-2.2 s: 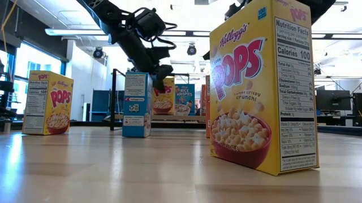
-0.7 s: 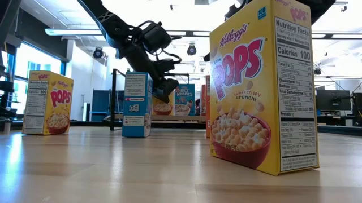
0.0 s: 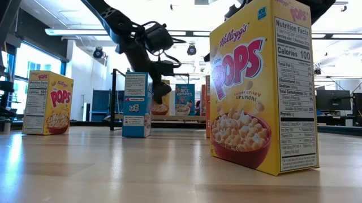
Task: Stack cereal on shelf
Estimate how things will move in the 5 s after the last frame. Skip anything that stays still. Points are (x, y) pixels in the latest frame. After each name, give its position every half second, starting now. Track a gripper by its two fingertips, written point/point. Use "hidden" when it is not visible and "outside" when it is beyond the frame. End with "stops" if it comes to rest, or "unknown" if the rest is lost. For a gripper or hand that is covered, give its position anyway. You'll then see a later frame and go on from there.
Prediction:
robot's left gripper: (160, 103)/(160, 103) (156, 101)/(156, 101) (158, 102)/(158, 102) (155, 101)/(155, 101) (158, 99)/(158, 99) (160, 98)/(160, 98) (162, 98)/(162, 98) (161, 98)/(161, 98) (165, 97)/(165, 97) (169, 95)/(169, 95) (178, 61)/(178, 61)

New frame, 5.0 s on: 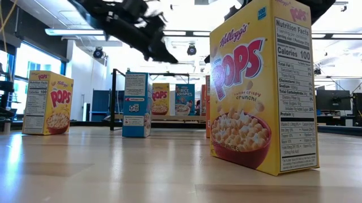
orange Mini-Wheats box: (220, 107) (220, 107) (220, 107) (220, 107) (220, 107) (222, 106) (218, 106) (217, 107) (216, 106) (214, 105) (212, 104)
robot's left gripper: (178, 61)/(178, 61) (150, 33)/(150, 33) (141, 37)/(141, 37) (141, 39)/(141, 39) (140, 40)/(140, 40) (140, 41)/(140, 41) (139, 44)/(139, 44) (137, 48)/(137, 48) stops
robot's right gripper: (204, 70)/(204, 70) (208, 62)/(211, 67) (213, 68)/(236, 80) (204, 85)/(231, 94) (198, 95)/(225, 103) (206, 99)/(230, 105) (206, 91)/(226, 97) (207, 68)/(223, 76) (206, 94)/(230, 98) (203, 96)/(219, 99) (204, 95)/(216, 98)

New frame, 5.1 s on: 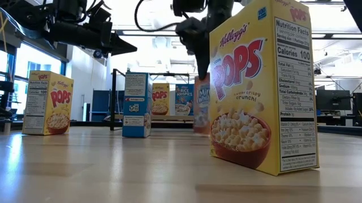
orange Mini-Wheats box: (212, 104) (199, 69) (215, 84) (212, 95) (208, 97) (206, 98) (208, 98) (210, 98) stops
robot's right gripper: (201, 91)/(213, 96) (198, 61)/(201, 65) (212, 77)/(212, 77) (212, 88)/(210, 87) (212, 87)/(210, 86) (194, 81)/(194, 81) (192, 92)/(192, 91) (197, 92)/(197, 92) (190, 83)/(190, 83) (200, 103)/(200, 103) (206, 111)/(206, 111)

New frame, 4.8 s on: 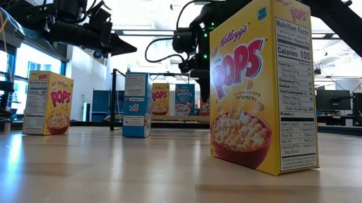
blue Rice Krispies box: (137, 105) (137, 105) (137, 105) (137, 105) (137, 105) (137, 105) (137, 105) (145, 106) (154, 106) (157, 107) (157, 107)
robot's left gripper: (137, 50)/(137, 50) (137, 50)/(137, 50) (137, 50)/(137, 50) (137, 50)/(137, 50) (138, 51)/(138, 51) (122, 48)/(122, 48) (113, 85)/(113, 85) (148, 81)/(148, 81) (168, 62)/(168, 62) (135, 20)/(135, 20) (132, 35)/(132, 35)
robot's right gripper: (204, 110)/(204, 110) (208, 111)/(208, 111) (215, 109)/(215, 109) (217, 102)/(217, 102) (184, 70)/(184, 70) (169, 75)/(169, 75) (179, 77)/(179, 77) (179, 77)/(179, 77) (178, 75)/(183, 83) (159, 76)/(171, 85) (155, 90)/(168, 96)

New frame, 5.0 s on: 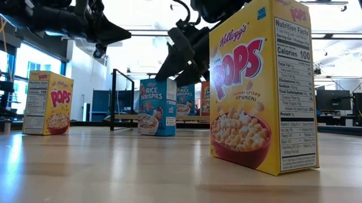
blue Rice Krispies box: (157, 107) (157, 107) (157, 101) (161, 82) (178, 87) (181, 94) (185, 97) (188, 97) (188, 97) (185, 98) (184, 98)
robot's left gripper: (132, 35)/(132, 35) (130, 47)/(130, 47) stops
robot's right gripper: (155, 90)/(168, 96) (157, 92)/(166, 97) (155, 88)/(161, 94) (163, 66)/(167, 69) (177, 78)/(180, 78) (177, 84)/(180, 84) (179, 86)/(183, 86) (190, 74)/(192, 73) (200, 92)/(201, 92) (196, 91)/(196, 91) (192, 89)/(192, 89)

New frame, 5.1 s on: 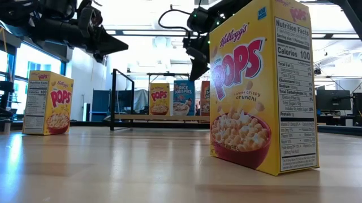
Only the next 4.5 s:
robot's left gripper: (129, 47)/(129, 47) (129, 48)/(129, 48) (128, 46)/(128, 46) (117, 42)/(117, 41) (69, 60)/(82, 51) (46, 70)/(66, 67) (46, 82)/(67, 80) (45, 89)/(65, 87) (66, 62)/(77, 55) (45, 63)/(60, 60)
robot's right gripper: (190, 90)/(190, 90) (190, 89)/(190, 89) (168, 66)/(168, 66) (196, 53)/(196, 53) (220, 53)/(220, 53) stops

